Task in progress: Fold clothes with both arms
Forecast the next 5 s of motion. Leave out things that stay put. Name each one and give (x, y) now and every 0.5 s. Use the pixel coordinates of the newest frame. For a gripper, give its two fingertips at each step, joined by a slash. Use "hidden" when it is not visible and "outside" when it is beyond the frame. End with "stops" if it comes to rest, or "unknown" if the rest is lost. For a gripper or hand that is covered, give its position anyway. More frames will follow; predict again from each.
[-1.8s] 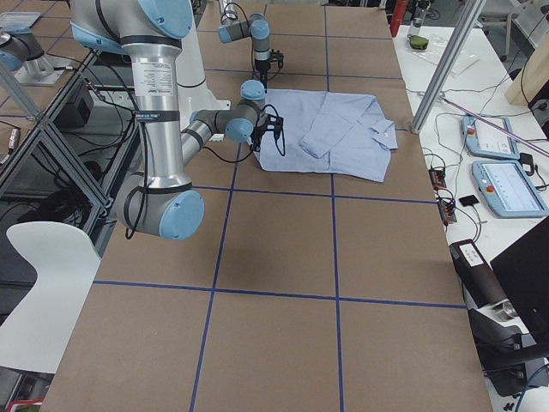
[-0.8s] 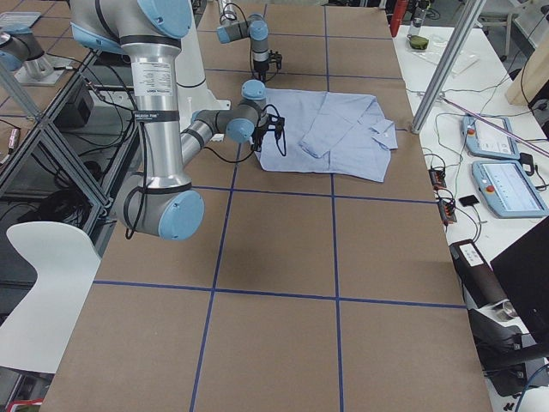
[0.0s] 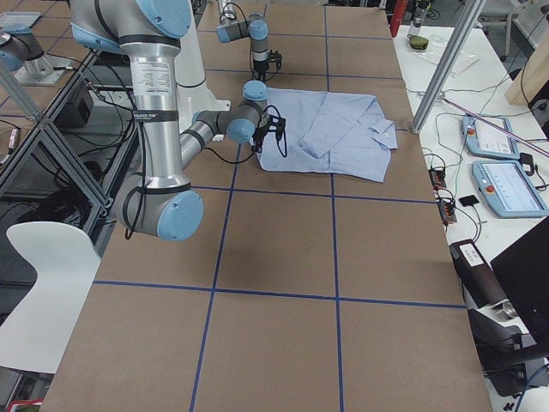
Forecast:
light blue shirt: (323, 133) (323, 133) (322, 132) (321, 130) (322, 130) (323, 130) (322, 129) (318, 126) (311, 125) (304, 123) (297, 122)
robot's left gripper: (263, 89)/(263, 93) (263, 90)/(263, 92) (264, 88)/(264, 88) (264, 82)/(264, 82) (268, 81)/(268, 81) (269, 81)/(269, 81) (264, 77)/(264, 77) (260, 71)/(260, 71) (252, 69)/(252, 69) (243, 65)/(243, 65) (235, 64)/(235, 64)
robot's right gripper: (260, 152)/(259, 152) (260, 152)/(260, 152) (260, 152)/(260, 152) (263, 152)/(263, 152) (264, 152)/(264, 152) (267, 152)/(267, 152) (266, 147)/(266, 147) (258, 139)/(258, 139) (248, 134)/(248, 134) (243, 132)/(243, 132) (236, 129)/(236, 129)

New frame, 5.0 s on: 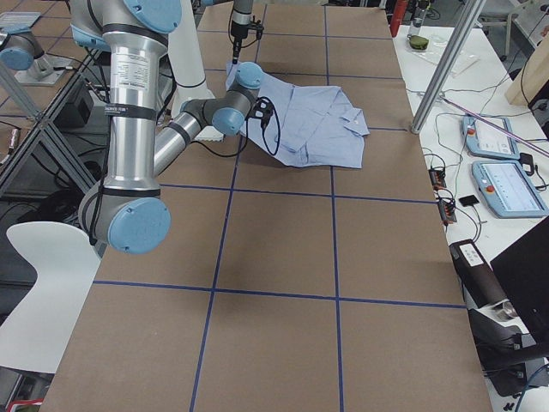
light blue shirt: (296, 122) (298, 123) (303, 123) (309, 124) (315, 124) (317, 124) (319, 123) stops
robot's left gripper: (235, 64)/(235, 64) (234, 65)/(234, 65) (246, 67)/(246, 67) (270, 68)/(270, 69) (291, 65)/(291, 65) (300, 67)/(300, 67) (307, 63)/(307, 63) (310, 59)/(310, 60) (318, 64)/(318, 64) (330, 67)/(330, 67) (336, 73)/(336, 73)
robot's right gripper: (236, 129)/(236, 129) (238, 129)/(238, 130) (257, 132)/(257, 132) (277, 136)/(277, 136) (297, 136)/(297, 136) (316, 134)/(316, 134) (331, 131)/(331, 131) (340, 129)/(340, 129) (347, 132)/(347, 132) (353, 135)/(353, 135) (358, 139)/(358, 139)

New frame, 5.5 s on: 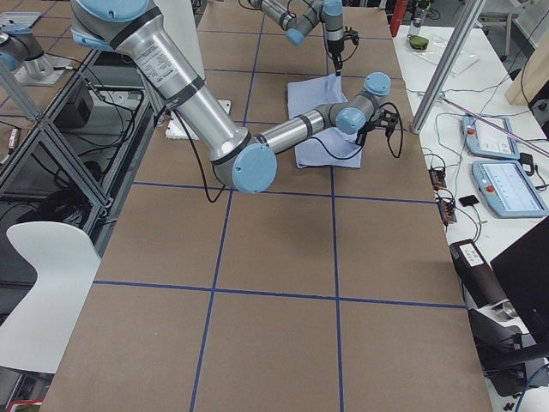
robot's left gripper: (338, 76)/(338, 76) (338, 74)/(339, 77) (332, 62)/(335, 70) (328, 55)/(331, 63) stops
robot's right gripper: (358, 144)/(358, 144) (358, 142)/(356, 149) (351, 134)/(347, 152) (326, 142)/(323, 159) (312, 148)/(310, 165) (310, 151)/(308, 166) (310, 156)/(308, 165) (311, 159)/(310, 167) (309, 161)/(308, 168) (308, 163)/(308, 163) (300, 154)/(300, 154)

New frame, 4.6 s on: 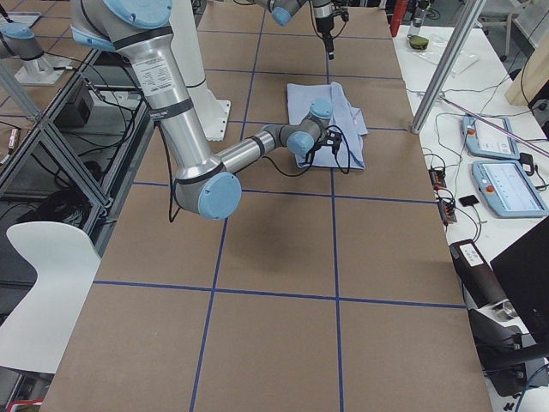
light blue shirt: (325, 127) (322, 128) (312, 131) (291, 141) (270, 150) (261, 154) stops
robot's left gripper: (328, 52)/(331, 60) (328, 52)/(331, 60) (328, 52)/(331, 59) (328, 51)/(331, 59) (329, 51)/(332, 58) (328, 51)/(331, 59) (309, 64)/(311, 71) (270, 87)/(274, 95) (256, 99)/(260, 108) (263, 99)/(267, 106) (266, 99)/(270, 107)
robot's right gripper: (307, 161)/(307, 162) (295, 152)/(295, 153) (277, 155)/(277, 155) (244, 161)/(244, 162) (210, 159)/(210, 159) (198, 156)/(197, 157) (233, 139)/(224, 153) (274, 117)/(263, 136) (284, 111)/(274, 131) stops

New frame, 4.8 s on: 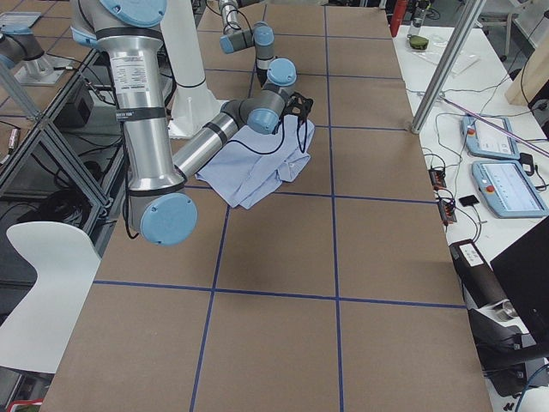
light blue shirt: (258, 155) (258, 155) (258, 155) (258, 155) (269, 150) (281, 144) (295, 139) (309, 135) (317, 132) stops
robot's left gripper: (266, 99)/(270, 107) (266, 101)/(270, 108) (267, 103)/(269, 107) (268, 105)/(269, 105) (282, 98)/(282, 98) (314, 100)/(314, 100) (345, 102)/(345, 102) (362, 101)/(362, 101) (367, 99)/(368, 100) (364, 93)/(368, 98) (345, 75)/(347, 81)
robot's right gripper: (285, 112)/(276, 131) (286, 114)/(277, 133) (287, 115)/(277, 135) (288, 116)/(278, 136) (289, 118)/(280, 138) (290, 120)/(281, 139) (291, 121)/(282, 140) (293, 120)/(284, 140) (294, 120)/(286, 141) (297, 122)/(292, 142) (304, 119)/(301, 137)

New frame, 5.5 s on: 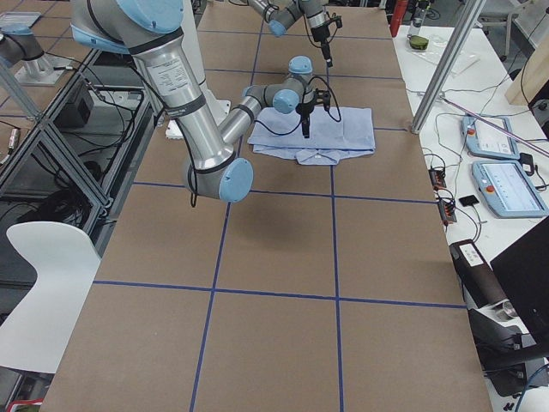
robot's left gripper: (331, 63)/(331, 68) (327, 60)/(327, 65) (326, 61)/(326, 66) (326, 62)/(326, 67) (326, 62)/(326, 67) (326, 62)/(326, 67) (326, 62)/(326, 67) (326, 63)/(326, 68) (326, 63)/(327, 68) (325, 63)/(326, 67) (310, 69)/(311, 73)
robot's right gripper: (307, 122)/(307, 138) (308, 125)/(310, 137) (304, 129)/(306, 140) (302, 134)/(305, 143) (301, 136)/(304, 145) (302, 138)/(306, 147) (306, 140)/(311, 149) (306, 150)/(311, 159) (303, 164)/(309, 173) (304, 150)/(310, 160) (293, 122)/(298, 136)

